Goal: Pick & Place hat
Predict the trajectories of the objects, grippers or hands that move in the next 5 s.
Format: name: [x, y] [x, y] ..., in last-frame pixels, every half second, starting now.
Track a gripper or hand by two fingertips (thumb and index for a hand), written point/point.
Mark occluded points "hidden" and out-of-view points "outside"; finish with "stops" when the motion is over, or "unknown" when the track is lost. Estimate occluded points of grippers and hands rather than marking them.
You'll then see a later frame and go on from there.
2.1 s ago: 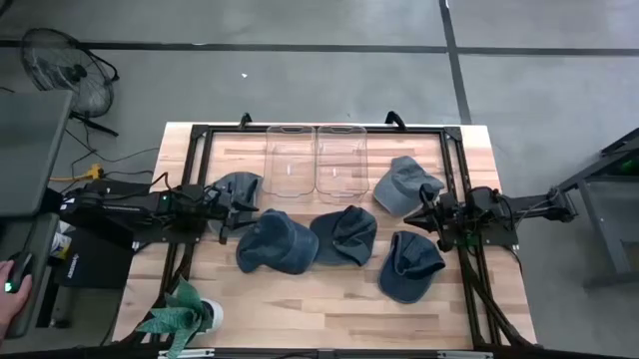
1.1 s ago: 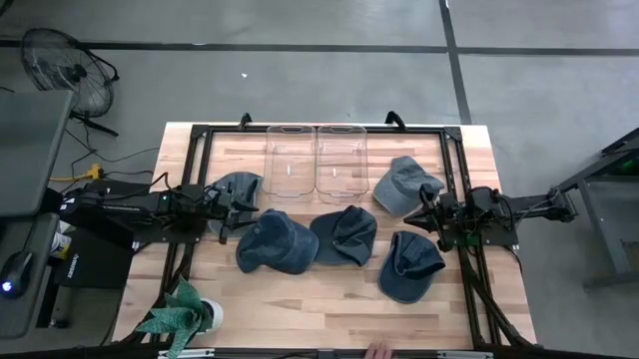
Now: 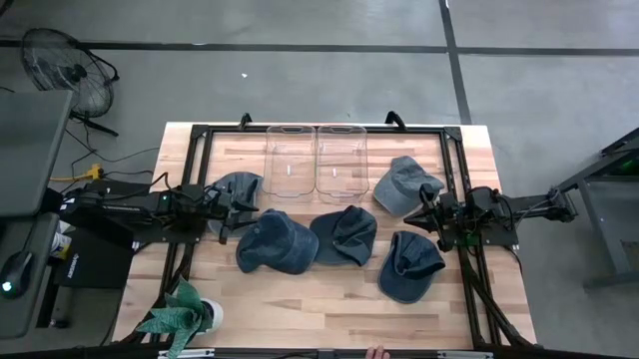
robot's right gripper: [405, 221]/[404, 221] [405, 221]/[404, 221] [405, 220]/[405, 220] [407, 217]/[407, 216] [410, 208]/[410, 207] [407, 194]/[407, 194] [412, 177]/[413, 176] [426, 167]/[426, 165] [424, 165]/[434, 152] [432, 171]/[444, 153] [433, 184]/[442, 166]

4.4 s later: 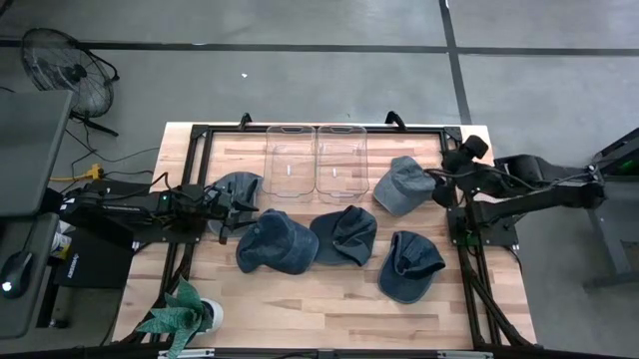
gray baseball cap: [406, 186] [406, 186] [406, 186] [406, 186] [406, 186] [407, 186] [409, 186] [412, 183] [416, 180] [419, 177] [422, 177]
robot's right gripper: [429, 171]/[441, 153] [433, 184]/[443, 166] [424, 187]/[431, 170] [421, 192]/[426, 176] [419, 194]/[423, 178] [417, 193]/[419, 183] [421, 190]/[421, 189] [429, 187]/[429, 187] [428, 179]/[428, 179] [435, 175]/[435, 175] [443, 174]/[443, 174]

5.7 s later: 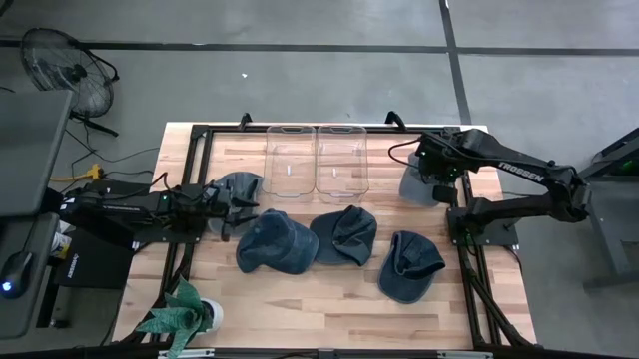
gray baseball cap: [425, 176] [412, 163] [396, 149] [369, 134] [350, 133] [344, 144] [340, 152] [339, 156] stops
robot's left gripper: [259, 206]/[258, 216] [258, 195]/[259, 205] [258, 192]/[259, 202] [258, 191]/[259, 202] [258, 193]/[259, 203] [258, 193]/[259, 204] [258, 194]/[259, 204] [258, 194]/[259, 204] [258, 194]/[259, 204] [253, 179]/[257, 188] [229, 164]/[236, 170]
robot's right gripper: [444, 173]/[444, 173] [437, 162]/[437, 162] [412, 148]/[412, 148] [381, 128]/[381, 128] [358, 131]/[358, 131] [351, 144]/[351, 144] [350, 153]/[350, 153] [350, 157]/[350, 156] [357, 160]/[359, 148] [379, 153]/[387, 139] [393, 164]/[400, 150]

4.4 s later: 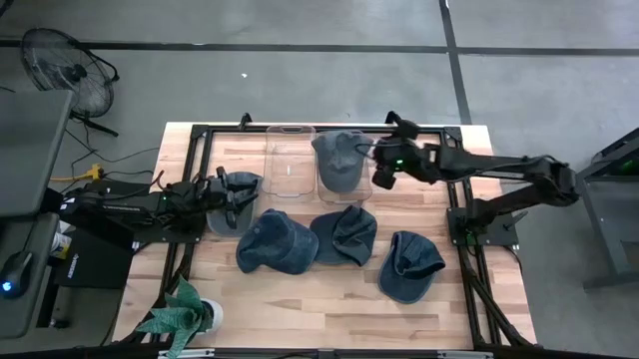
robot's left gripper: [255, 184]/[258, 194] [235, 164]/[241, 171] [222, 169]/[230, 173] [233, 165]/[240, 169] [234, 175]/[240, 177] [246, 178]/[251, 184] [251, 178]/[257, 186] [249, 175]/[261, 187] [249, 177]/[260, 188] [247, 182]/[253, 188] [247, 188]/[247, 188]
robot's right gripper: [375, 152]/[381, 139] [392, 161]/[399, 148] [396, 165]/[402, 151] stops

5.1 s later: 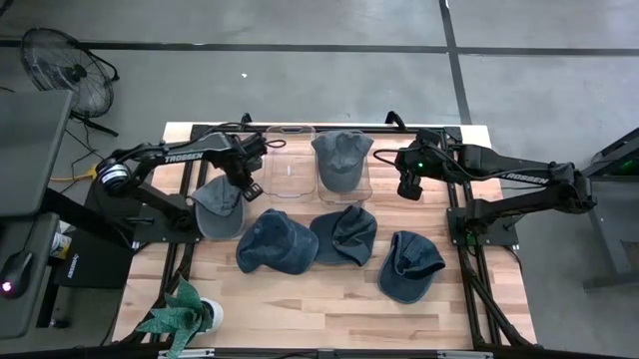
gray baseball cap: [220, 206] [233, 183] [232, 140] [274, 138] [290, 149] [307, 161] [323, 163] [327, 168] [329, 169] [330, 168] [332, 164]
robot's left gripper: [244, 188]/[245, 188] [237, 159]/[237, 159] [233, 121]/[234, 121] [271, 122]/[271, 123] [288, 134]/[288, 134] [305, 147]/[305, 147] [317, 151]/[316, 152] [322, 156]/[322, 156] [323, 154]/[322, 155] [324, 153]/[323, 154] [330, 141]/[328, 147]
robot's right gripper: [397, 167]/[402, 153] [397, 168]/[402, 153] [395, 168]/[401, 154] [379, 169]/[382, 154] [364, 164]/[365, 148] [367, 152]/[365, 134] [370, 150]/[366, 133] [363, 153]/[356, 138] [363, 168]/[353, 154] [359, 173]/[355, 166] [355, 167]/[354, 166]

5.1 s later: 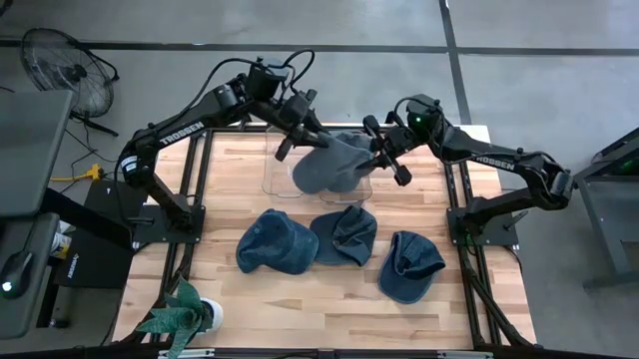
gray baseball cap: [332, 164] [338, 162] [344, 160] [348, 159] [346, 162] [343, 165] stops
hand on the right: outside outside outside outside outside outside [383, 357]/[390, 353] [379, 357]/[382, 346] [386, 356]/[389, 344] [398, 357]/[401, 351] outside
robot's left gripper: [331, 139]/[328, 147] [320, 112]/[319, 133] [298, 141]/[295, 159] [299, 156]/[292, 172] [297, 160]/[290, 177] [300, 157]/[293, 174] [300, 157]/[293, 174] [300, 155]/[294, 172] [299, 153]/[294, 170] [295, 152]/[292, 169] [287, 158]/[285, 174]
robot's right gripper: [354, 166]/[354, 166] [353, 153]/[353, 152] [354, 144]/[354, 144] [348, 149]/[348, 149] [343, 158]/[343, 157] [341, 162]/[341, 162] [337, 156]/[337, 156] [339, 151]/[337, 145] [344, 144]/[342, 129] [349, 132]/[350, 116] [367, 152]/[367, 136]

